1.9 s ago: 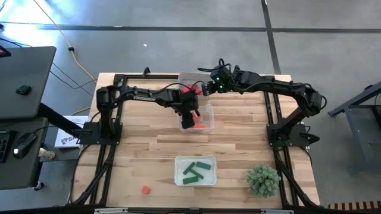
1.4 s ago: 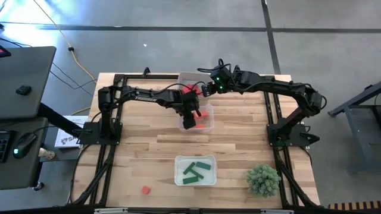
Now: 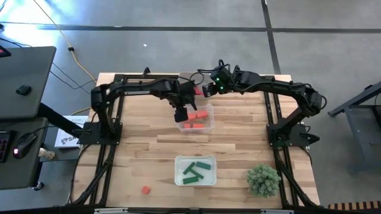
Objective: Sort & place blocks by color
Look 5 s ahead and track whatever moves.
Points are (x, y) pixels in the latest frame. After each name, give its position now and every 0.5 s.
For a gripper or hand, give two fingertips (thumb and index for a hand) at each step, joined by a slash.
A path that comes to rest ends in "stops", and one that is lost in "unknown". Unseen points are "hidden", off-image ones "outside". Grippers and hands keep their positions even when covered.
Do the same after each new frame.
robot's left gripper: (184, 105)/(185, 112) (173, 102)/(175, 109) (157, 110)/(160, 117) (145, 124)/(149, 131) (138, 140)/(143, 146) (131, 153)/(137, 159) (122, 166)/(129, 172) (129, 181)/(137, 187) (137, 186)/(144, 192) (139, 187)/(146, 193) (140, 187)/(147, 192)
robot's right gripper: (208, 88)/(213, 87) (209, 92)/(214, 91) (208, 94)/(213, 92) (208, 95)/(213, 93) (208, 97)/(212, 94) (208, 97)/(212, 94) (208, 97)/(211, 94) (207, 99)/(211, 95) (205, 104)/(209, 101) (204, 110)/(208, 106) (204, 110)/(208, 106)

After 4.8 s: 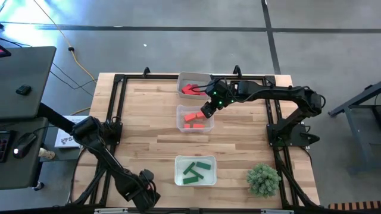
small orange cube: hidden hidden hidden hidden hidden hidden (173, 113) (179, 111) (183, 114) (186, 116) (188, 115)
robot's left gripper: (141, 190)/(148, 195) (142, 187)/(147, 191) (147, 185)/(150, 187) (158, 170)/(161, 173) (164, 148)/(166, 151) (167, 123)/(169, 126) (172, 113)/(173, 116) (179, 110)/(179, 114) (185, 111)/(185, 115) (187, 115)/(187, 118) (187, 115)/(187, 119)
robot's right gripper: (204, 110)/(208, 106) (204, 109)/(208, 106) (204, 108)/(208, 105) (204, 109)/(207, 106) (201, 108)/(205, 104) (200, 105)/(204, 102) (200, 101)/(204, 99) (201, 98)/(206, 97) stops

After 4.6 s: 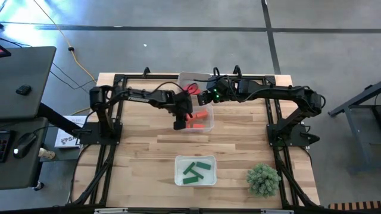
robot's left gripper: (187, 116)/(187, 119) (186, 115)/(187, 119) (189, 110)/(189, 116) (184, 108)/(185, 114) (179, 102)/(179, 108) (163, 97)/(164, 104) (153, 102)/(155, 108) (150, 111)/(151, 117) (147, 113)/(147, 119) (150, 116)/(150, 121) (151, 115)/(151, 121)
robot's right gripper: (201, 97)/(206, 95) (201, 97)/(206, 95) (201, 97)/(206, 95) (201, 97)/(206, 95) (201, 97)/(206, 95) (201, 97)/(206, 95) (201, 97)/(206, 95) (201, 96)/(206, 95) (202, 94)/(207, 92) (203, 93)/(208, 92) (199, 89)/(203, 86)

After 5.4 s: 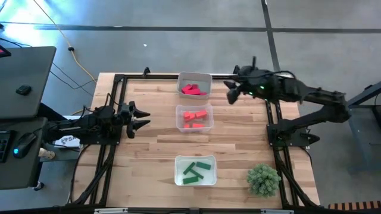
human hand: outside outside outside outside outside outside outside outside outside (0, 172)/(4, 168) (4, 151)/(17, 141)
robot's right gripper: (223, 81)/(227, 77) (236, 97)/(239, 92) (240, 111)/(242, 106) (242, 117)/(242, 112) (240, 123)/(239, 118) (239, 127)/(238, 122) stops

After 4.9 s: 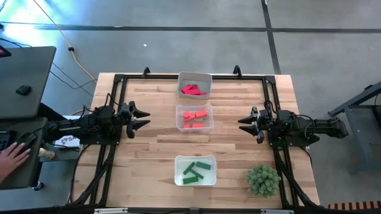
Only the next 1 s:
human hand: (2, 152)/(16, 143) (11, 147)/(22, 136) (11, 147)/(22, 136)

